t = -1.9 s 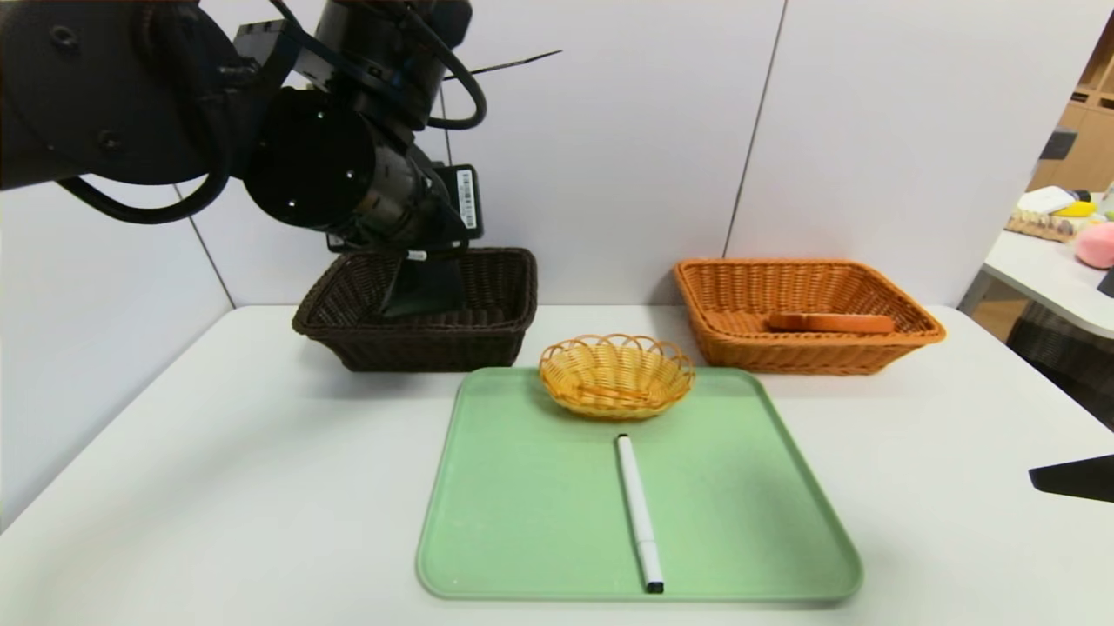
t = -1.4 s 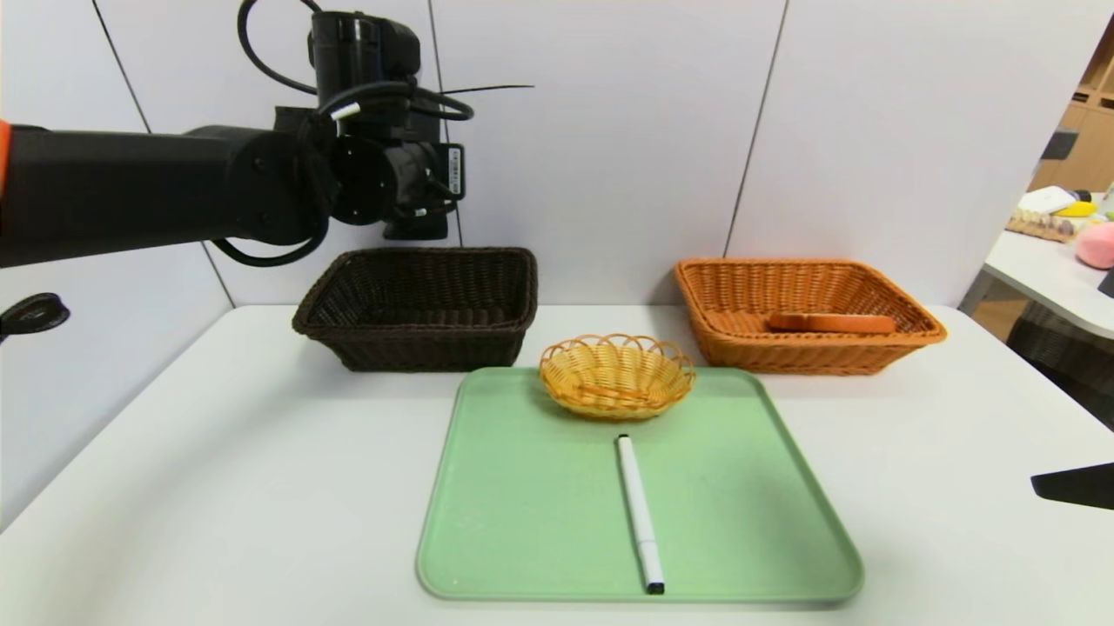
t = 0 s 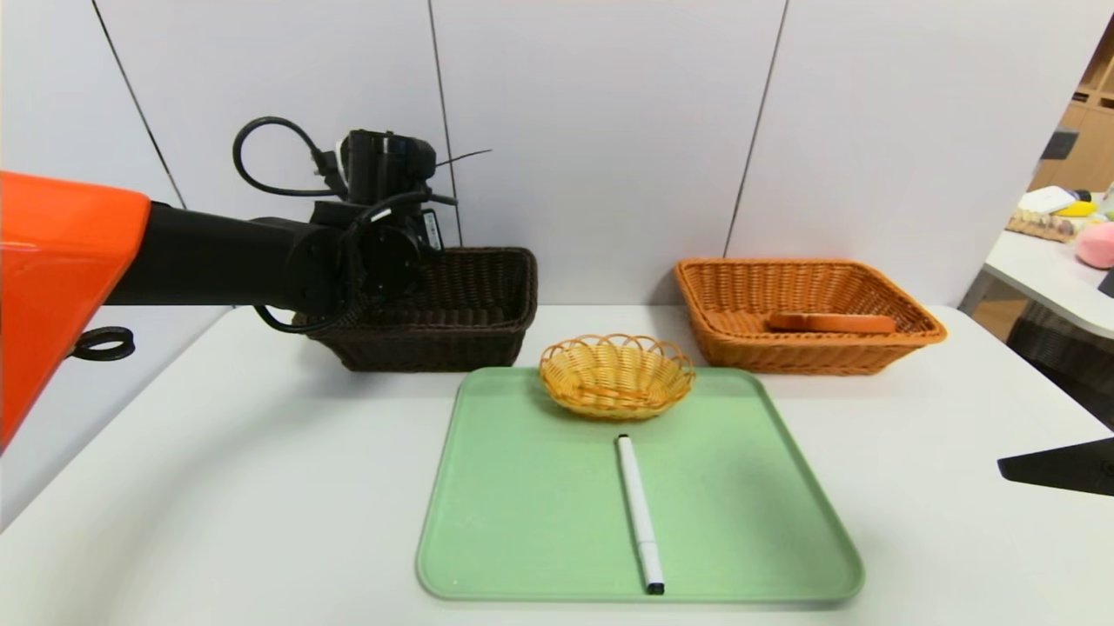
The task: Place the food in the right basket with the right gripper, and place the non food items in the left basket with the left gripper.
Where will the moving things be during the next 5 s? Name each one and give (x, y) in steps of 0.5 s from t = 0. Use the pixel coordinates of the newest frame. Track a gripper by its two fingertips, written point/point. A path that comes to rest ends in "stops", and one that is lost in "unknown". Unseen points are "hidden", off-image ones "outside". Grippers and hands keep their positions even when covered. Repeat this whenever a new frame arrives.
left gripper: (353, 290)/(404, 282) (353, 301)/(405, 285) (353, 309)/(407, 287) (347, 305)/(414, 279) (345, 228)/(416, 207) (346, 198)/(421, 196) (399, 264)/(481, 264) (455, 337)/(545, 339) (508, 403)/(604, 407) (541, 430)/(634, 437) (574, 456)/(663, 466)
right gripper: (997, 461)/(1004, 478) (993, 467)/(1000, 484) (989, 473)/(996, 489) (992, 475)/(999, 490) (989, 463)/(996, 480) (982, 441)/(989, 457) (978, 435)/(985, 451) (973, 430)/(980, 446) (969, 427)/(976, 443) (968, 437)/(974, 453) (966, 447)/(971, 463)

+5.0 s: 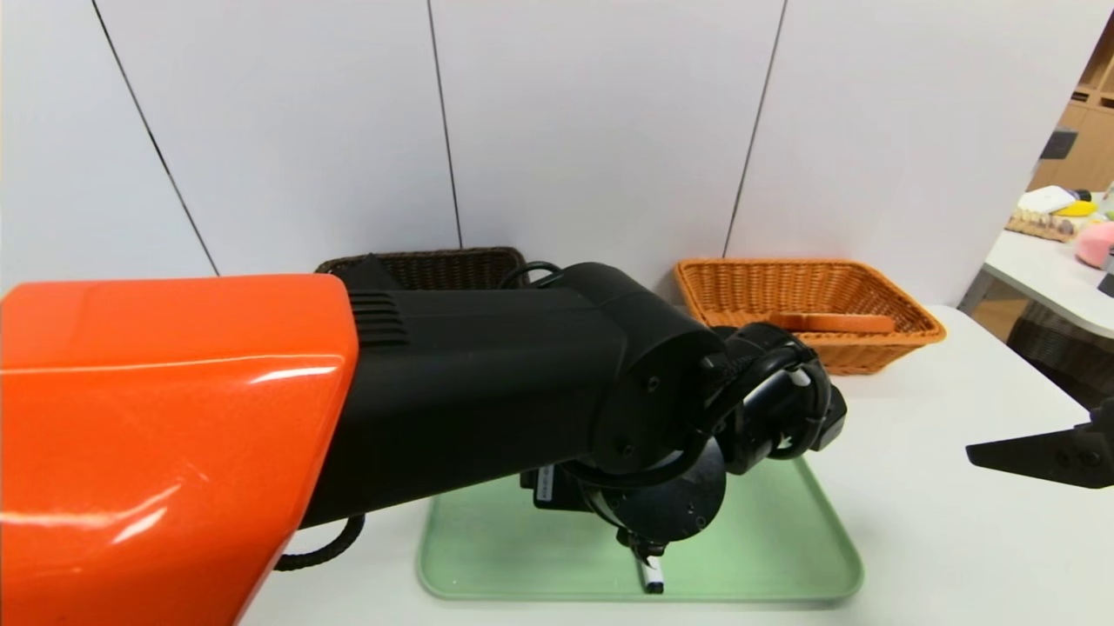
left gripper: (574, 456)/(663, 466) (584, 472)/(664, 480) (594, 486)/(666, 493) (600, 496)/(669, 502) (603, 502)/(670, 508) (605, 508)/(670, 512) (607, 510)/(669, 513) (612, 508)/(668, 511) (618, 509)/(663, 510) (623, 510)/(656, 511) (628, 511)/(649, 511)
right gripper: (966, 447)/(971, 463) (966, 447)/(971, 463) (966, 447)/(971, 463) (966, 447)/(971, 463) (966, 447)/(971, 463) (966, 446)/(971, 461) (957, 433)/(964, 448) (954, 430)/(960, 446) (952, 430)/(957, 446) stops

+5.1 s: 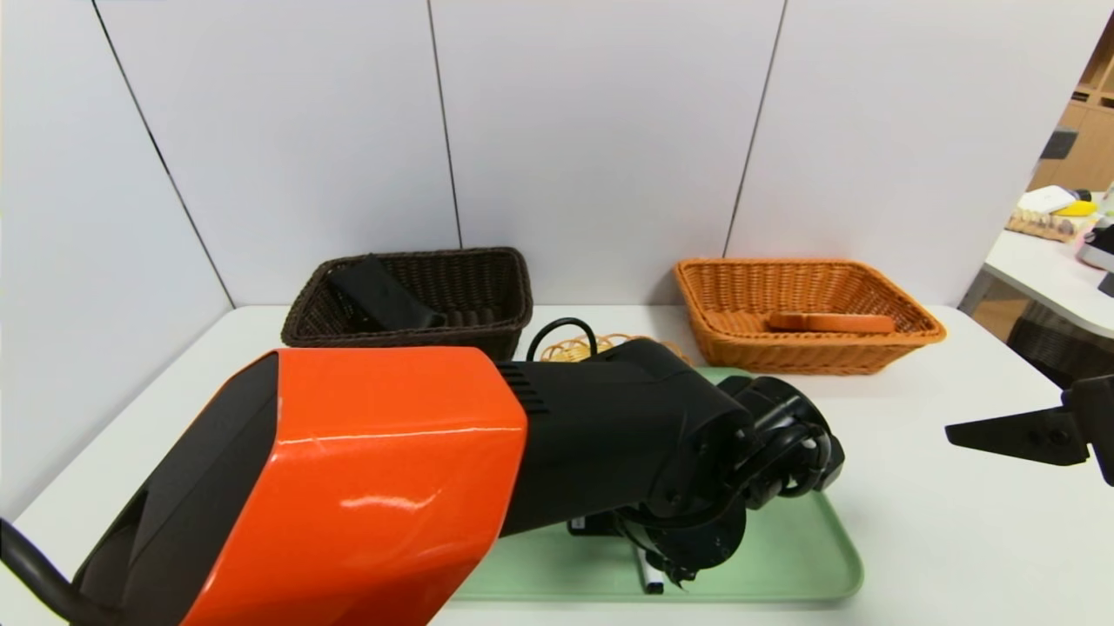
white marker pen: (639, 513) (627, 509) (614, 506) (591, 464) (571, 444) (539, 391) (484, 286) (475, 278) (466, 270) (458, 274) (455, 304)
left gripper: (628, 511)/(648, 511) (616, 506)/(635, 506) (604, 501)/(623, 501) (581, 459)/(600, 459) (560, 437)/(582, 437) (528, 384)/(549, 383) (474, 283)/(493, 279) (465, 276)/(483, 272) (455, 270)/(473, 264) (447, 274)/(466, 267) (442, 299)/(464, 289)
right gripper: (945, 428)/(950, 443) (944, 428)/(950, 443) (943, 428)/(950, 443) (942, 431)/(949, 447) (944, 432)/(949, 448) (948, 438)/(953, 454) (951, 436)/(956, 454) (955, 436)/(960, 453) (958, 436)/(964, 453) stops

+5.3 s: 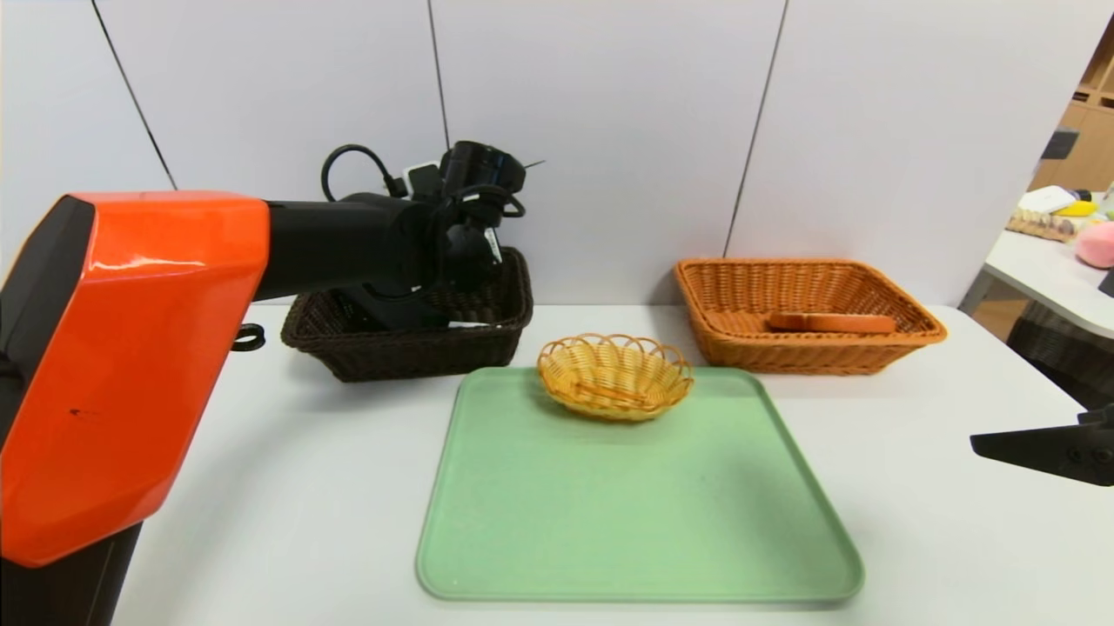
left gripper: (439, 315)/(463, 304) (411, 280)/(451, 279) (383, 245)/(439, 254) (254, 312)/(296, 314) (124, 379)/(154, 375) (3, 442)/(21, 431) outside outside outside outside outside

